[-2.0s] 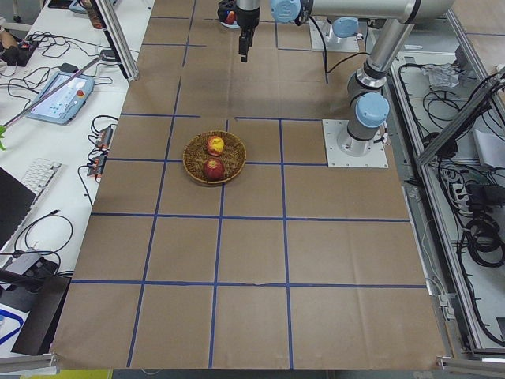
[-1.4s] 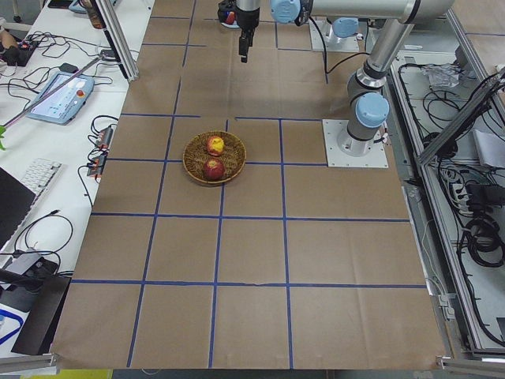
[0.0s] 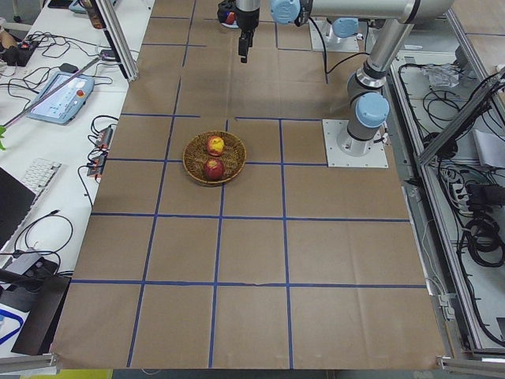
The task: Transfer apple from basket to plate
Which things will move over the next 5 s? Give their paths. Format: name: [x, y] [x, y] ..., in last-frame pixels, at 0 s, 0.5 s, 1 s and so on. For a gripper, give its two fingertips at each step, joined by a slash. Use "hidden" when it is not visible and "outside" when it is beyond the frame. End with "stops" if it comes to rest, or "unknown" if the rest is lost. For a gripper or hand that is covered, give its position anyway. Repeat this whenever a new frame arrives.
yellow-red apple: [215, 145] [215, 145] [215, 145] [215, 145] [216, 145] [216, 145] [214, 137] [212, 124] [210, 111] [218, 92] [224, 77]
robot's left gripper: [244, 63]/[249, 48] [244, 64]/[249, 49] [233, 90]/[240, 75] [214, 131]/[224, 116] [210, 143]/[220, 128] [212, 149]/[222, 134] [215, 153]/[221, 143] [209, 138]/[214, 128] [211, 98]/[214, 89] [222, 81]/[224, 73] [225, 81]/[226, 73]

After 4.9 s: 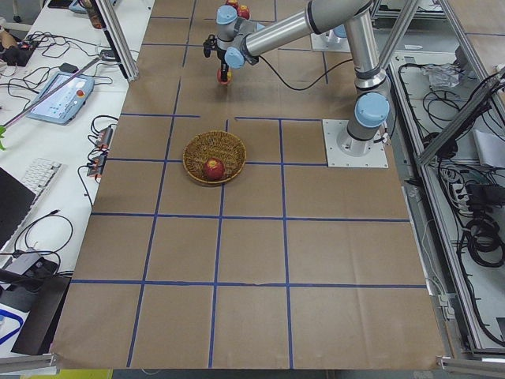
robot's left gripper: [225, 81]/[226, 73] [225, 79]/[226, 71] [226, 79]/[227, 70] [223, 72]/[225, 58] [212, 62]/[215, 48] [216, 59]/[221, 44] [235, 55]/[240, 39] [253, 65]/[257, 50] [252, 69]/[255, 54] stops
robot's right gripper: outside outside outside outside outside outside [230, 17]/[231, 6] [226, 48]/[227, 36] [223, 69]/[224, 56] [225, 78]/[226, 66] [222, 81]/[223, 69]

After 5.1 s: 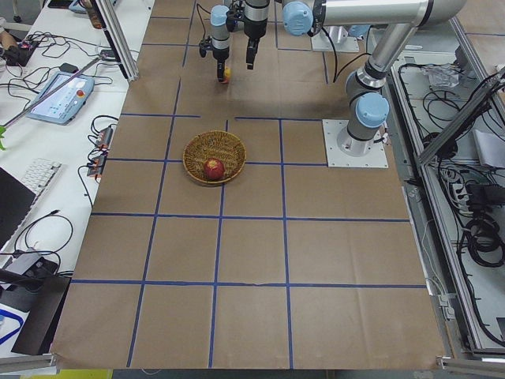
yellow-red apple: [224, 75] [222, 63] [221, 50] [225, 32] [229, 14] [231, 5] stops
robot's right gripper: [222, 80]/[223, 70] [219, 73]/[220, 66] [216, 42]/[217, 35] [218, 5]/outside outside [231, 0]/outside [232, 4]/outside [233, 6]/outside outside outside outside

